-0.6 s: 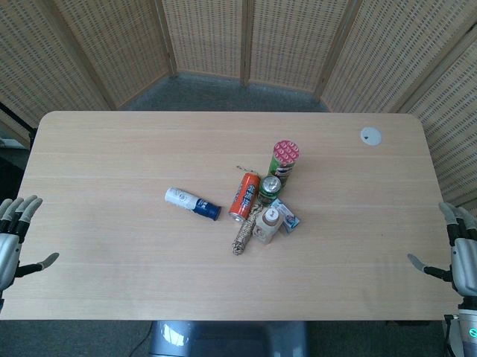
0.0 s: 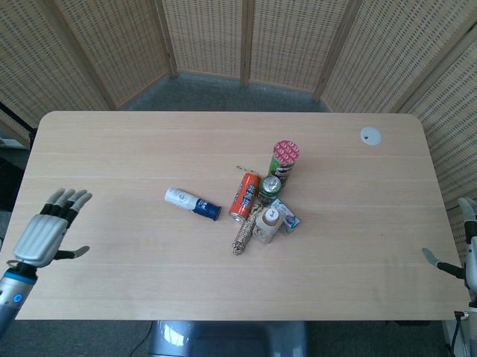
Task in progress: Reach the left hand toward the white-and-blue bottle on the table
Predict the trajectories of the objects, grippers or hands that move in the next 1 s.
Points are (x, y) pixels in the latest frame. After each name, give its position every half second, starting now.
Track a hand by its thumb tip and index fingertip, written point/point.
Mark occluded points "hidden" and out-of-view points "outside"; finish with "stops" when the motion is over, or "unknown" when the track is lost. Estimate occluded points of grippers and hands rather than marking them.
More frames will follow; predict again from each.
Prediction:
left robot hand: (89, 248)/(91, 194) (153, 229)/(174, 186) (182, 224)/(205, 188)
right robot hand: (423, 248)/(459, 199) (425, 250)/(462, 201) (431, 250)/(470, 201)

